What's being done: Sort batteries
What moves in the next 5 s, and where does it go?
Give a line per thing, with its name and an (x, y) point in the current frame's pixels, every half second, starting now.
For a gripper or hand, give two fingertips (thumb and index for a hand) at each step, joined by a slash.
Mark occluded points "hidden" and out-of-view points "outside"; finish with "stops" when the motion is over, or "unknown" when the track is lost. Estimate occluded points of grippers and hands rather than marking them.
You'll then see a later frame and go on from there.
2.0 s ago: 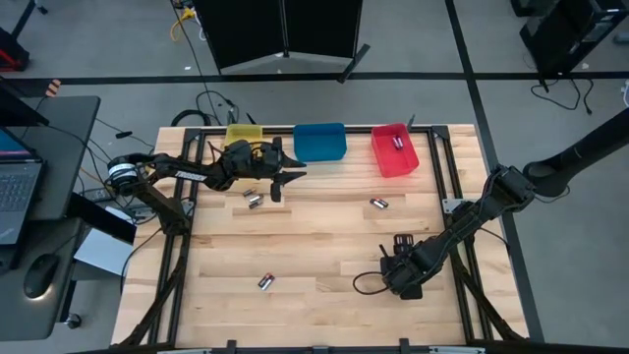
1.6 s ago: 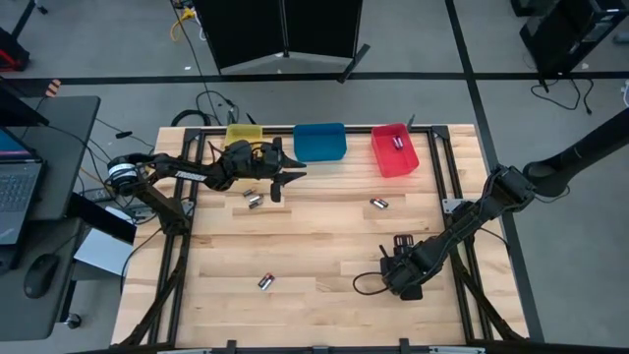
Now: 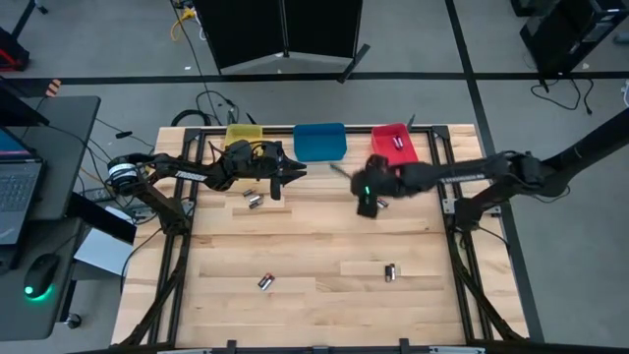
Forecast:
human hand on the right: outside (358, 332)/(369, 321) (358, 323)/(364, 313) (359, 322)/(365, 311) (358, 325)/(364, 313) (358, 345)/(364, 337) outside outside outside outside outside
robot's left gripper: (307, 166)/(307, 172) (304, 160)/(304, 164) (302, 159)/(303, 162) (302, 159)/(303, 162) (302, 159)/(303, 162) (302, 159)/(303, 162) (302, 159)/(303, 162) (302, 159)/(303, 162) (303, 171)/(303, 174) (299, 189)/(299, 189) (261, 211)/(261, 212)
robot's right gripper: (358, 193)/(361, 178) (329, 154)/(331, 140) (327, 147)/(328, 134) (329, 152)/(331, 140) (329, 153)/(331, 139) (328, 141)/(328, 138) (336, 169)/(336, 169) (358, 195)/(359, 194) (363, 208)/(366, 201) (360, 207)/(362, 202) (360, 209)/(362, 205)

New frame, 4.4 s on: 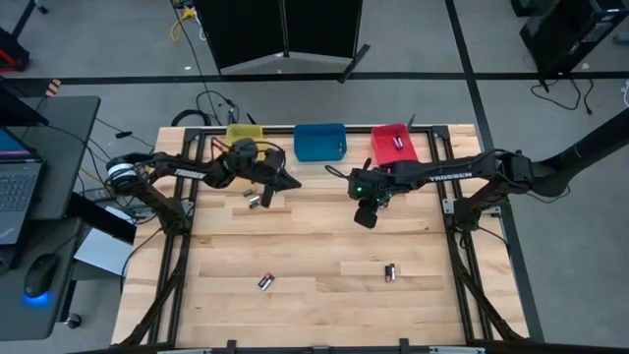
robot's left gripper: (301, 185)/(301, 186) (269, 209)/(269, 210) (252, 204)/(254, 211) (251, 204)/(255, 211) (257, 207)/(258, 209) (260, 174)/(262, 175) (243, 155)/(245, 156) (246, 156)/(248, 157) (246, 156)/(250, 159) (246, 148)/(253, 154) (275, 150)/(279, 156)
robot's right gripper: (361, 207)/(363, 202) (361, 209)/(363, 204) (358, 210)/(360, 205) (358, 210)/(359, 205) (357, 209)/(358, 205) (357, 213)/(358, 210) (356, 216)/(357, 215) (356, 216)/(357, 215) (355, 215)/(356, 214) (361, 211)/(362, 209) (372, 208)/(374, 204)

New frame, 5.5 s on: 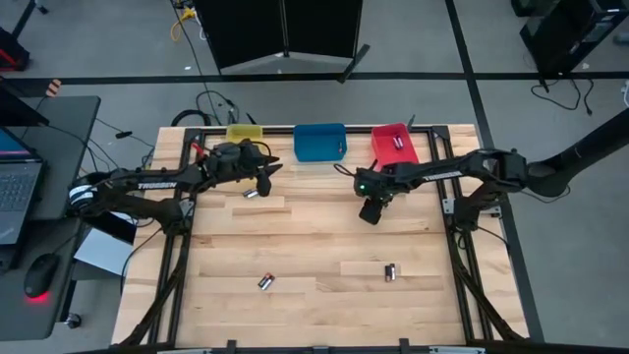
robot's left gripper: (280, 159)/(283, 165) (280, 159)/(283, 165) (279, 159)/(283, 165) (281, 161)/(283, 168) (282, 159)/(285, 165) (282, 159)/(285, 165) (282, 159)/(285, 166) (284, 165)/(286, 171) (273, 207)/(273, 207) (259, 253)/(259, 253) (263, 274)/(266, 280)
robot's right gripper: (369, 206)/(373, 198) (369, 206)/(370, 202) (359, 206)/(360, 203) (352, 174)/(353, 171) (381, 137)/(383, 136) (388, 144)/(390, 143) (387, 144)/(391, 143) (386, 144)/(390, 142) (369, 173)/(369, 173) (351, 195)/(351, 194) (348, 208)/(348, 207)

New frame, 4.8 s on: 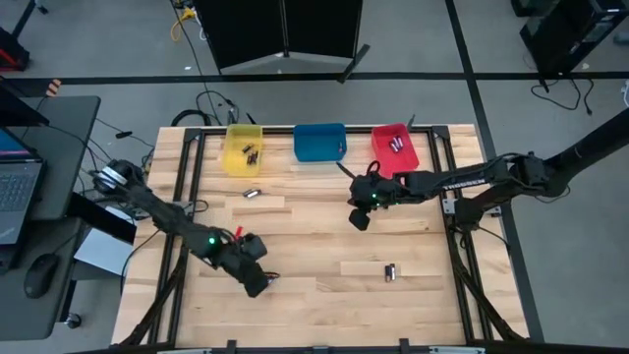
robot's left gripper: (262, 270)/(264, 272) (262, 274)/(267, 282) (259, 267)/(264, 275) (261, 261)/(262, 263) (287, 205)/(288, 207) (305, 146)/(306, 148) (314, 141)/(314, 143) (310, 144)/(311, 146) (304, 144)/(306, 150) (305, 133)/(306, 136) (304, 139)/(304, 139)
robot's right gripper: (348, 203)/(349, 203) (347, 210)/(347, 210) (347, 210)/(347, 209) (347, 209)/(347, 208) (348, 205)/(348, 204) (349, 197)/(349, 196) (351, 186)/(352, 185) (352, 184)/(352, 183) (350, 183)/(351, 182) (350, 182)/(351, 180) (349, 190)/(349, 190)

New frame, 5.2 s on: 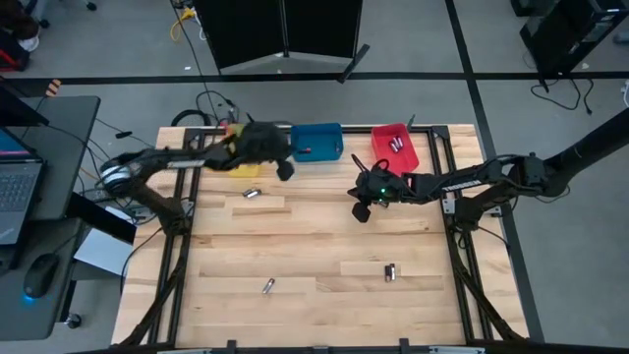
robot's left gripper: (298, 148)/(298, 149) (288, 170)/(288, 171) stops
robot's right gripper: (348, 193)/(348, 192) (348, 201)/(348, 201) (354, 214)/(355, 213) (374, 262)/(377, 250) (380, 281)/(383, 258) (386, 287)/(385, 262) (388, 286)/(387, 262) (388, 284)/(387, 263) (389, 284)/(388, 265) (390, 284)/(389, 268) (385, 275)/(383, 260)

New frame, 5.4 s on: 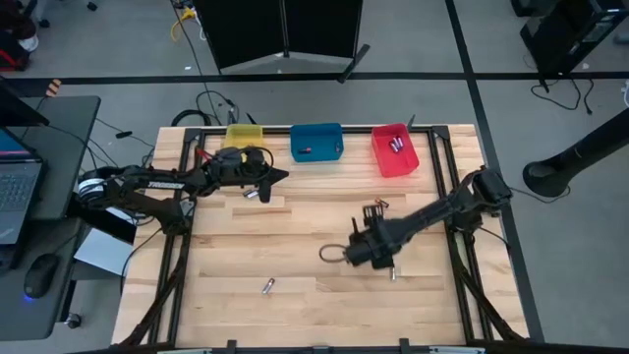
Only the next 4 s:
robot's left gripper: (289, 173)/(289, 174) (291, 181)/(291, 181) (300, 180)/(298, 186) (313, 175)/(311, 182) (317, 176)/(315, 183) (318, 178)/(316, 186) stops
robot's right gripper: (374, 241)/(372, 226) (336, 195)/(336, 179) (315, 188)/(315, 172) stops

